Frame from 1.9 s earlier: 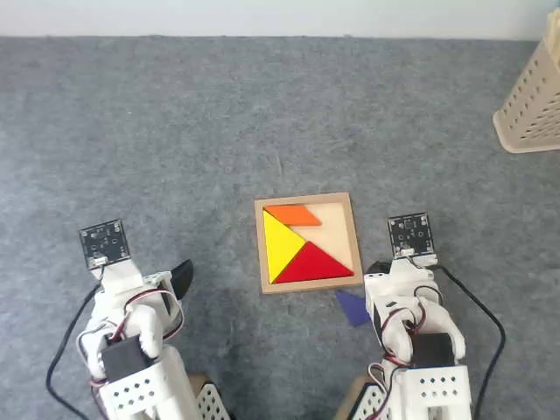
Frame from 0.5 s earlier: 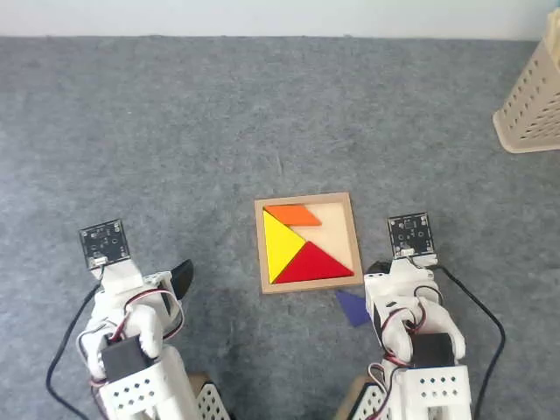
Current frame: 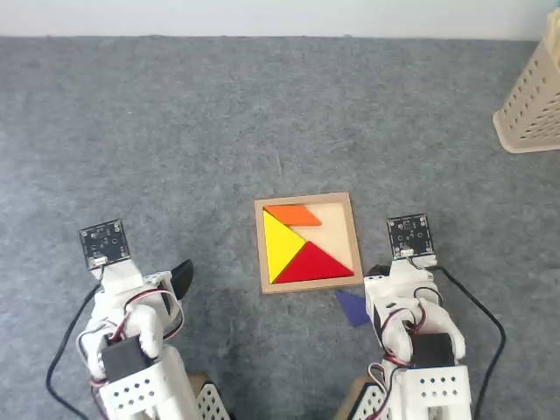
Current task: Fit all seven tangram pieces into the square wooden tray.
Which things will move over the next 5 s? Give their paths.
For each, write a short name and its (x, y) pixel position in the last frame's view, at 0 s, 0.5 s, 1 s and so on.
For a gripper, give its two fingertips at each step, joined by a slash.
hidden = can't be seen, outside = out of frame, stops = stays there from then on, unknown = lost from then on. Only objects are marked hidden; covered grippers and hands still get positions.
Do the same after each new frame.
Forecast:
right gripper: (378, 265)/(390, 265) (378, 265)/(390, 265) (380, 265)/(392, 265) (396, 260)/(408, 261) (413, 248)/(428, 249) (408, 237)/(430, 235) (405, 235)/(433, 232) (406, 237)/(435, 232) (408, 238)/(437, 231) (417, 237)/(438, 233) (419, 231)/(437, 229)

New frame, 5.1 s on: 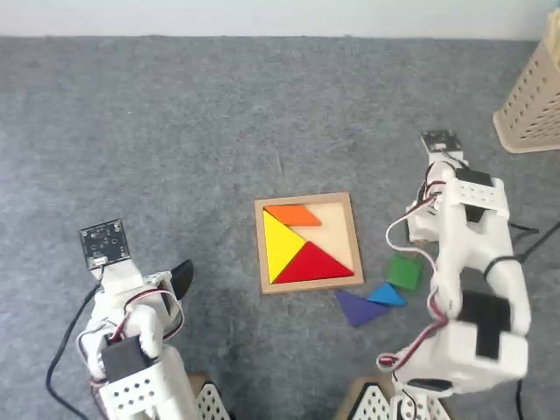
small tan triangle: hidden hidden hidden (318, 236) (302, 242) (295, 247) (295, 247) hidden hidden hidden hidden
right gripper: (419, 230)/(437, 228) (384, 230)/(401, 229) (348, 230)/(366, 229) (312, 230)/(331, 229) (297, 238)/(315, 234) (291, 244)/(308, 238) (291, 246)/(308, 237) (295, 248)/(312, 237) (301, 244)/(318, 234) (307, 240)/(325, 230) (309, 251)/(325, 240)

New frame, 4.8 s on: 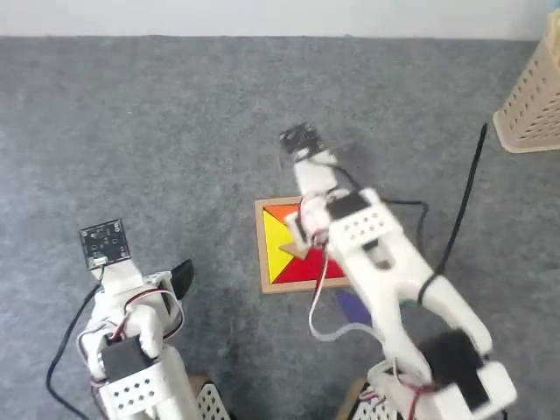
small tan triangle: (297, 249) hidden hidden hidden (305, 231) (304, 229) stops
green square: hidden (402, 274) hidden hidden hidden (402, 274) (402, 274) (402, 274) (402, 274) (400, 273) (385, 265)
right gripper: (311, 237)/(329, 228) (307, 260)/(323, 246) (312, 254)/(327, 241) (313, 250)/(327, 237) (326, 238)/(339, 229) (318, 234)/(333, 225) (312, 234)/(326, 224) (329, 235)/(346, 228) (391, 256)/(414, 251) (390, 268)/(422, 262) (375, 263)/(410, 255)

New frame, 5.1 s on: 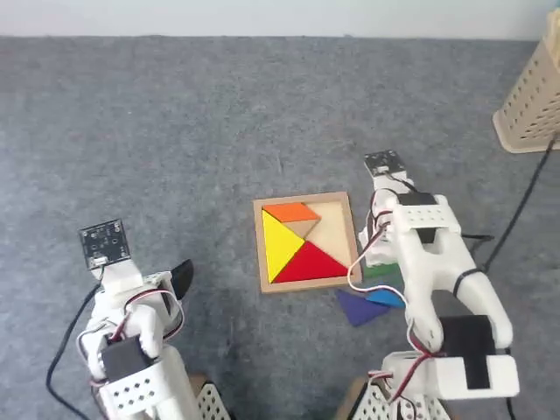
green square: (382, 263) (377, 260) (371, 258) (370, 257) (378, 258) (382, 259) (364, 240) (332, 236) (319, 239) stops
right gripper: (372, 262)/(408, 254) (365, 259)/(400, 252) (357, 256)/(392, 249) (356, 255)/(389, 249) (363, 256)/(394, 250) (366, 256)/(397, 251) (349, 240)/(378, 230) (320, 241)/(343, 222) (309, 247)/(328, 225) (309, 245)/(329, 223) (310, 244)/(332, 222)

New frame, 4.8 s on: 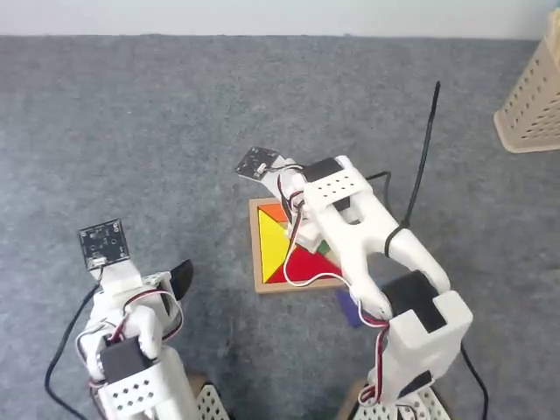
purple triangle: (360, 308) (360, 308) (360, 308) (360, 308) (360, 308) (360, 308) (360, 308) hidden hidden hidden (397, 288)
right gripper: (309, 245)/(330, 223) (312, 243)/(336, 220) (308, 236)/(334, 213) (340, 252)/(365, 231) (378, 300)/(399, 276) (383, 308)/(402, 285) (378, 310)/(396, 286) (361, 317)/(378, 292) (353, 320)/(370, 297) (368, 304)/(386, 286) (387, 287)/(407, 272)

